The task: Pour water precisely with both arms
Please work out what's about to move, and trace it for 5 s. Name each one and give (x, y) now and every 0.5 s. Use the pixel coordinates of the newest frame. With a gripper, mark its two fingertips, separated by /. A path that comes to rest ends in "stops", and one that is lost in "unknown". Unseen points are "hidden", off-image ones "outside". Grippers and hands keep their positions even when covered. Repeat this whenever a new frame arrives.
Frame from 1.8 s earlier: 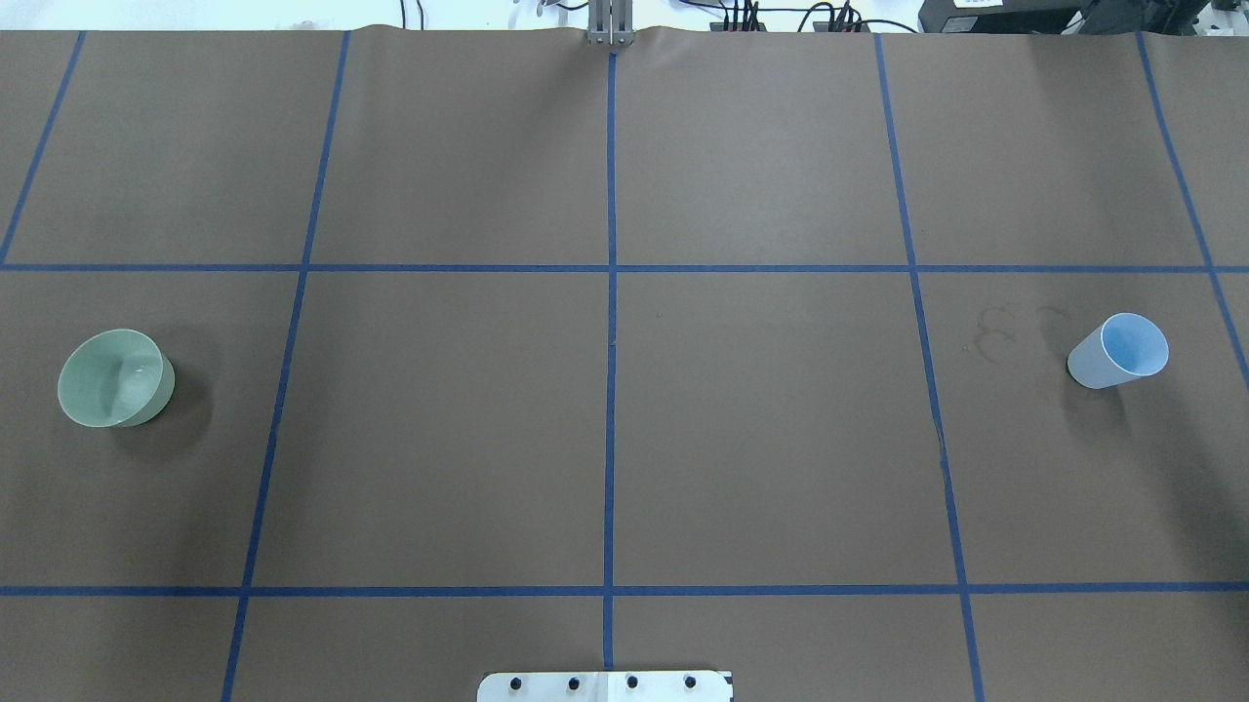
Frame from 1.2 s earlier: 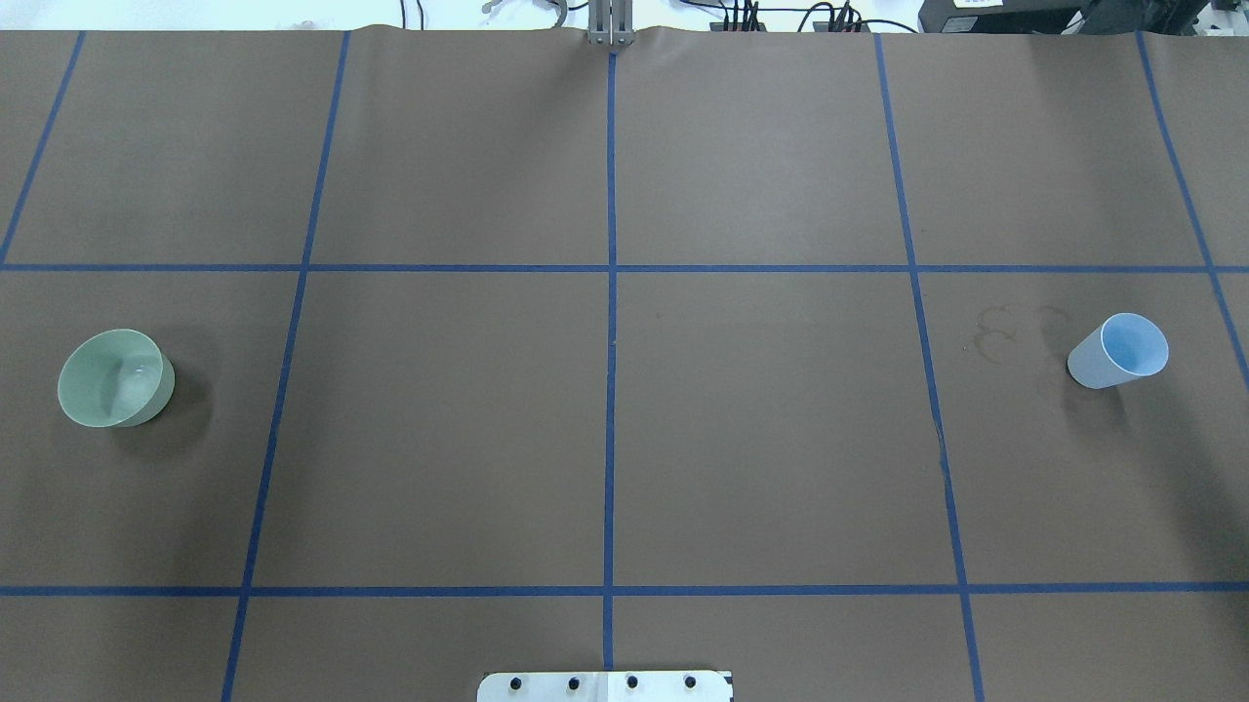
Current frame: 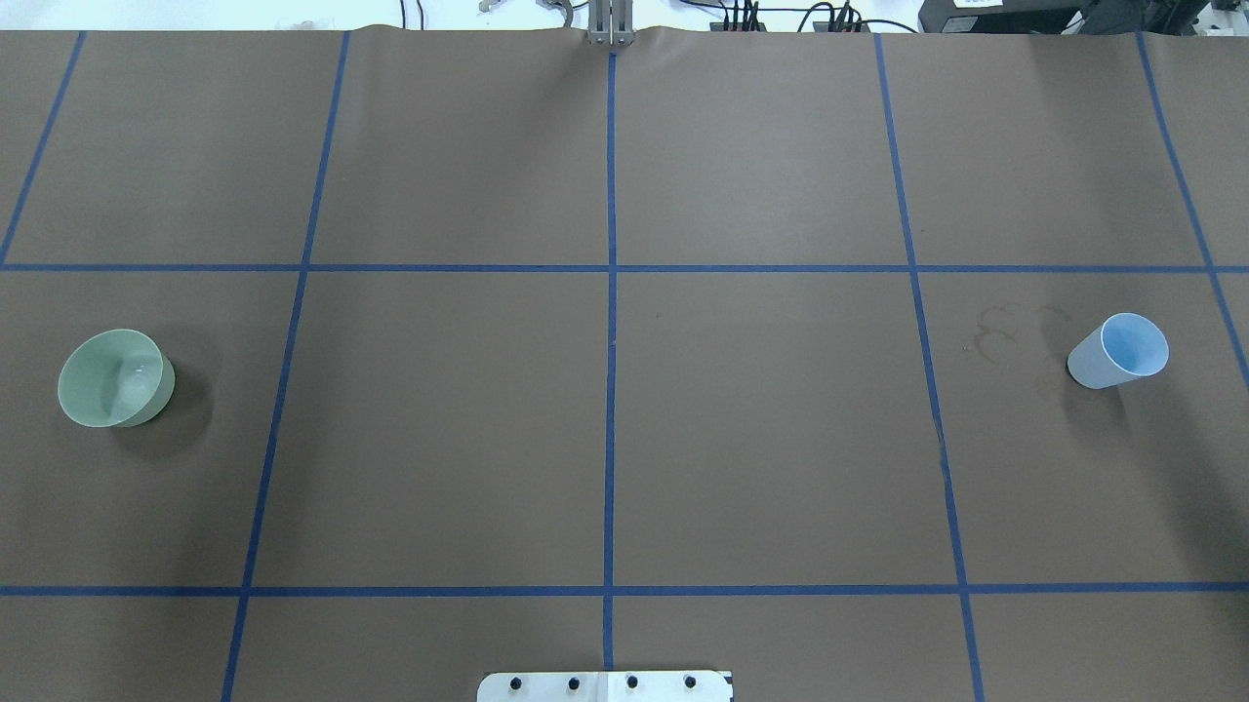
pale green bowl: (115, 378) (115, 378) (115, 378) (115, 378) (115, 378) (115, 378) (115, 378) (119, 378) (211, 328) (441, 330) (599, 346)
robot's left gripper: outside outside outside outside outside/(37, 368) (13, 366)/(77, 373) (43, 372)/(98, 379) (69, 377)/(94, 380) (152, 336)/(153, 336) (395, 345)/(396, 344) (551, 358)/(552, 358)

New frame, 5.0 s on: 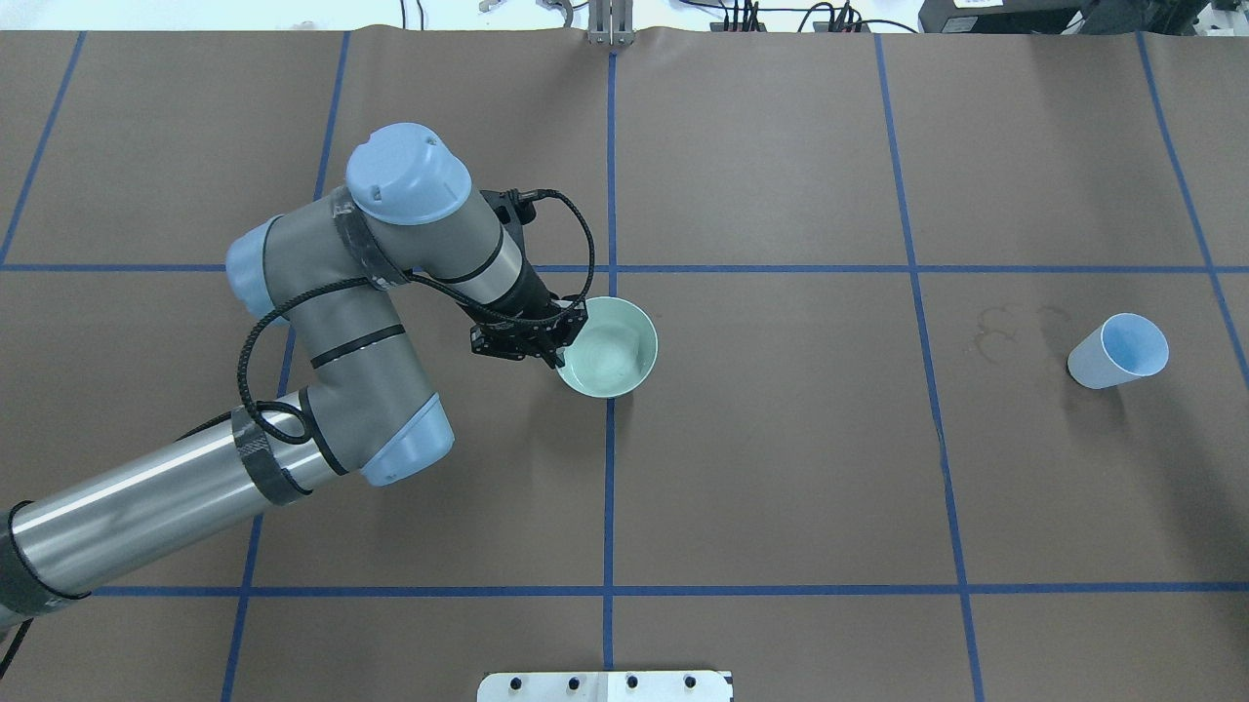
robot's left gripper: (553, 359)/(554, 359) (563, 365)/(565, 364) (562, 362)/(564, 362) (555, 356)/(581, 350) (528, 336)/(593, 317) (523, 333)/(590, 314) (521, 333)/(589, 313) (514, 336)/(582, 316) stops
robot's right gripper: outside outside outside outside outside (1247, 368)/outside (1186, 389)/(1229, 347) (1134, 387)/(1178, 346) (1106, 370)/(1150, 332) (1090, 367)/(1134, 329) (1084, 366)/(1124, 331)

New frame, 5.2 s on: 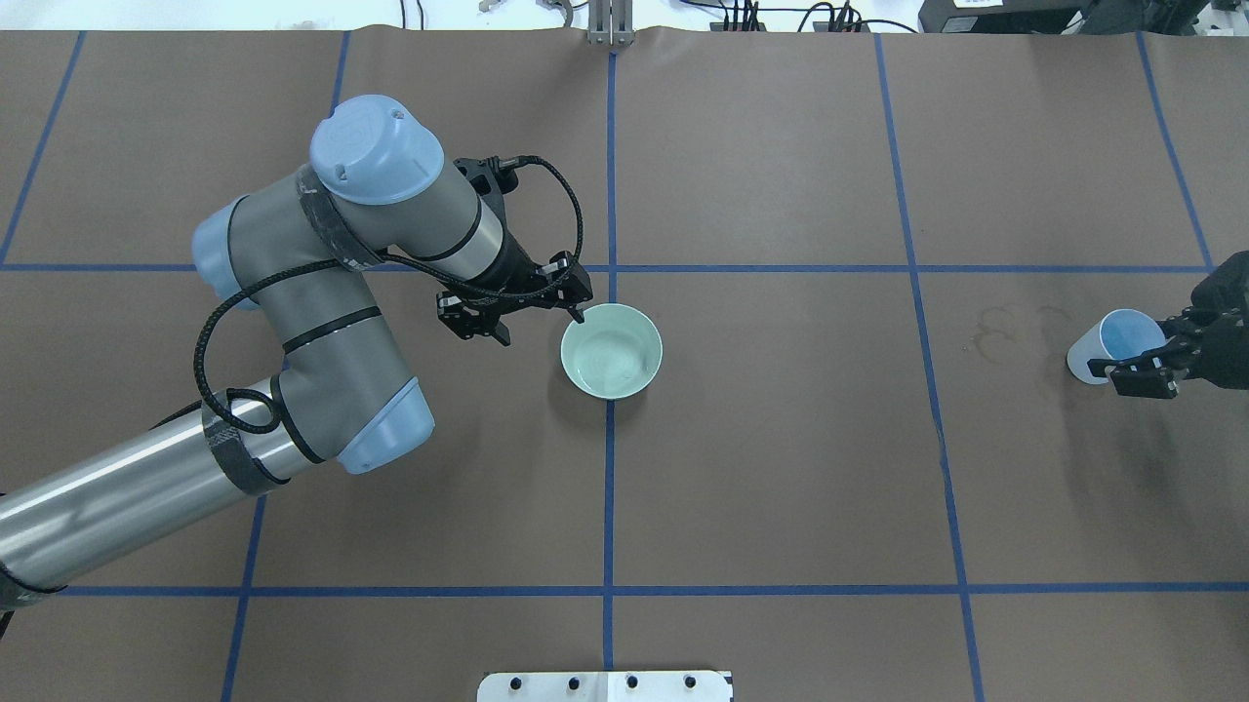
light blue cup: (1116, 347) (1116, 347) (1110, 342) (1101, 334) (1042, 301) (927, 297) (774, 318) (728, 328) (682, 338) (678, 331) (681, 322)
robot's left gripper: (510, 336)/(577, 317) (510, 336)/(577, 316) (510, 336)/(578, 316) (511, 333)/(578, 313) (495, 324)/(563, 303) (437, 318)/(503, 298) (338, 305)/(403, 291) (306, 300)/(371, 289) (298, 303)/(363, 292) (286, 306)/(351, 294) (268, 310)/(333, 298)
robot's right gripper: (1084, 367)/(1124, 332) (1085, 368)/(1125, 333) (1086, 368)/(1124, 335) (1075, 355)/(1108, 328) (1015, 320)/(1049, 296) (896, 314)/(935, 289) (745, 341)/(789, 309) (685, 357)/(729, 320) (646, 363)/(686, 321) (651, 357)/(680, 308) (657, 350)/(669, 294)

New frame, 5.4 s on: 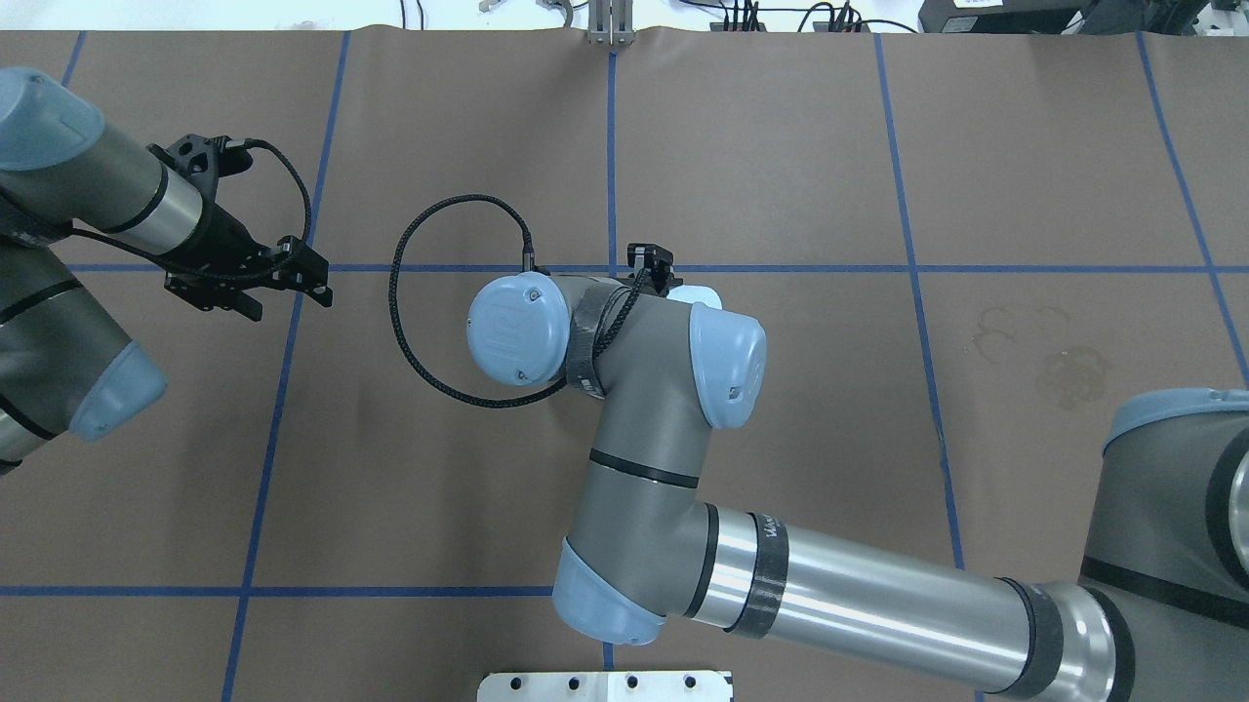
light blue cup: (683, 314) (677, 303) (667, 295) (668, 285) (669, 279) (683, 269) (745, 260) (868, 262) (969, 266) (1068, 287) (1125, 304)
robot's right gripper: (668, 345)/(670, 289) (664, 333)/(653, 276) (672, 329)/(649, 276) (680, 315)/(645, 268) (687, 309)/(647, 264) (687, 303)/(650, 255) (732, 293)/(718, 236) (856, 287)/(876, 231) (981, 299)/(1017, 255) (1073, 318)/(1120, 293) (1100, 319)/(1148, 312)

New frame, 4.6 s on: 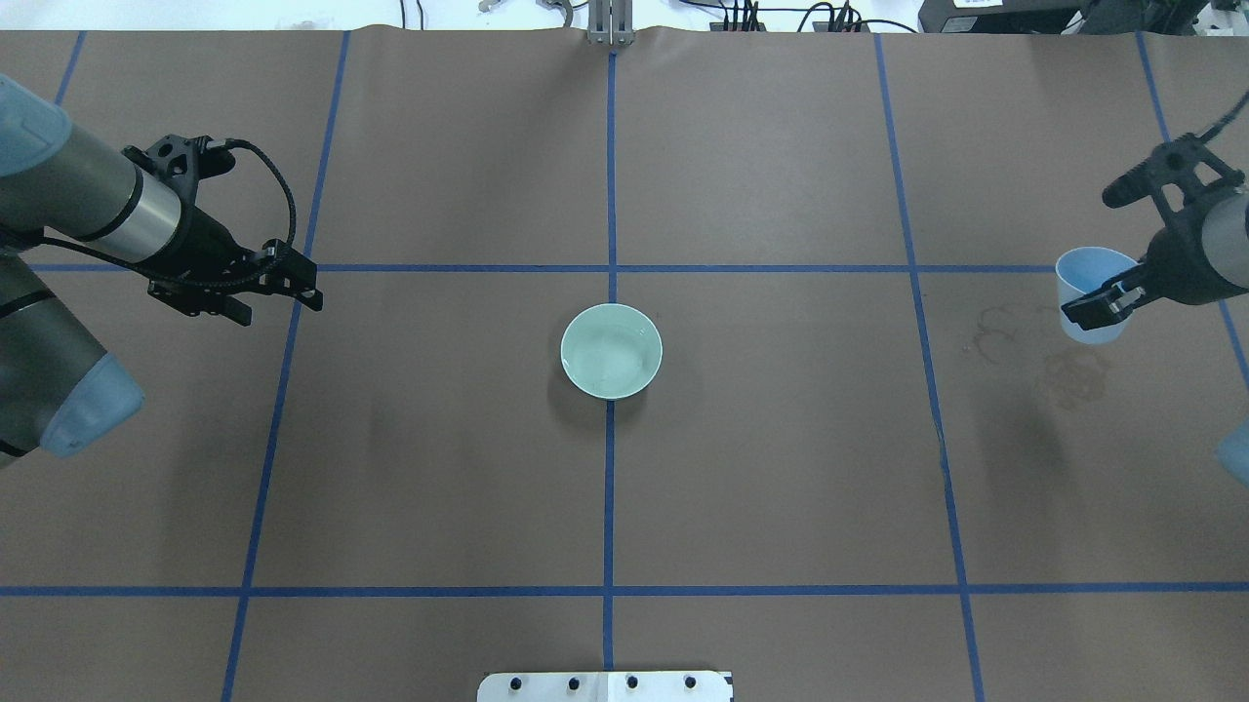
light blue cup: (1097, 294) (1134, 307) (1132, 311) (1127, 314) (1121, 318) (1116, 326) stops
robot's left gripper: (254, 317)/(319, 304) (253, 318)/(318, 305) (252, 317)/(318, 304) (252, 317)/(318, 304) (252, 317)/(317, 304) (251, 317)/(316, 305) (251, 317)/(316, 305) (253, 316)/(318, 303) (328, 316)/(397, 301) (463, 327)/(531, 314) (516, 359)/(578, 349)
robot's right gripper: (1083, 323)/(1131, 302) (1101, 314)/(1149, 310) (1115, 294)/(1164, 297) (1099, 305)/(1148, 306) (1083, 323)/(1131, 321) (1079, 330)/(1128, 328) (1083, 334)/(1149, 330) (1148, 316)/(1214, 310) (1239, 272)/outside outside outside

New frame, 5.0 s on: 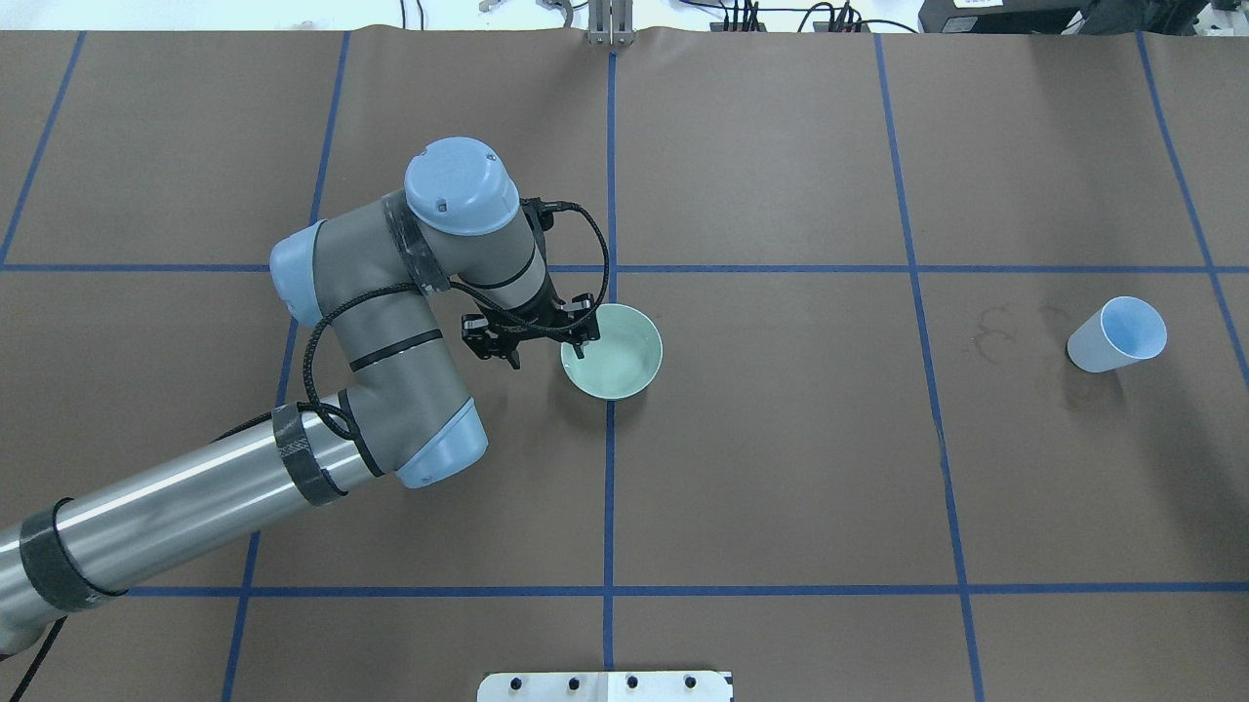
pale green bowl: (611, 351) (605, 353) (501, 344) (386, 334) (261, 327) (136, 331) (107, 335) (100, 345) stops
robot's left gripper: (517, 360)/(579, 350) (547, 367)/(566, 364) (567, 357)/(569, 356) (460, 318)/(462, 317) (211, 327)/(213, 327) (81, 326)/(83, 326) (55, 336)/(57, 336) (53, 347)/(55, 347) (26, 341)/(79, 343) outside/(14, 264) outside

